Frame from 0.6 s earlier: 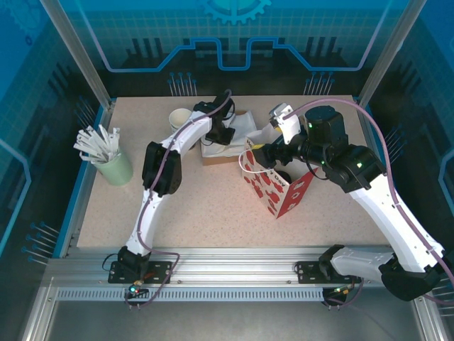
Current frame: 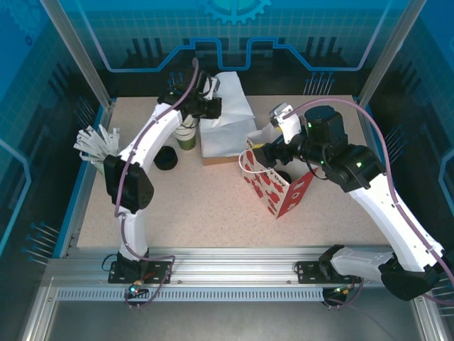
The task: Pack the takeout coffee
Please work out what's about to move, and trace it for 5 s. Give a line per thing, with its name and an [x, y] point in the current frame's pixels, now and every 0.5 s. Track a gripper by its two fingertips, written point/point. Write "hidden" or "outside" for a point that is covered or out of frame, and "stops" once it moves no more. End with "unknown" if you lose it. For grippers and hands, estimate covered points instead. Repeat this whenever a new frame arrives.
white paper napkin: [230, 103] [237, 99] [248, 99] [276, 121] [290, 140] [285, 142] [285, 148] [286, 153] [286, 157] [285, 156] [281, 156]
robot's left gripper: [218, 111]/[218, 111] [217, 96]/[217, 96] [239, 114]/[239, 114] [267, 140]/[270, 140] [255, 149]/[263, 152] [244, 144]/[253, 148] [239, 146]/[248, 150] [236, 147]/[246, 151] [233, 149]/[242, 153] [230, 151]/[239, 155] [228, 151]/[238, 156]
robot's right gripper: [255, 146]/[277, 128] [258, 110]/[280, 104] [264, 105]/[269, 106] [300, 119]/[300, 119] [301, 134]/[301, 134] [285, 126]/[285, 125] [290, 147]/[291, 146] [288, 129]/[290, 127] [286, 142]/[290, 137] [283, 154]/[301, 141] [279, 165]/[291, 160]

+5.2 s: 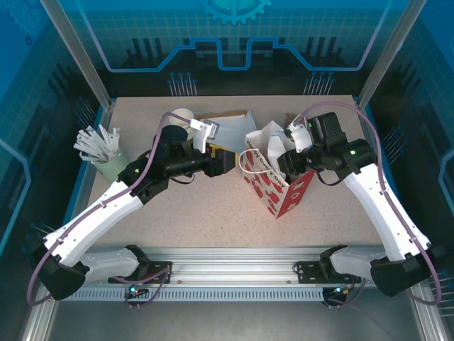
robot's left gripper: [228, 151]/[238, 156] [225, 150]/[236, 155] [217, 148]/[229, 152] [212, 152]/[224, 155] [198, 154]/[212, 157] [155, 156]/[181, 156] [127, 166]/[152, 158] [144, 163]/[168, 160] [150, 161]/[173, 161] stops
robot's right gripper: [280, 163]/[287, 160] [280, 159]/[287, 156] [269, 145]/[278, 140] [268, 148]/[271, 146] [267, 144]/[280, 135] [323, 129]/[357, 124] [330, 165]/[358, 169] [308, 167]/[334, 168] [297, 162]/[321, 160] stops

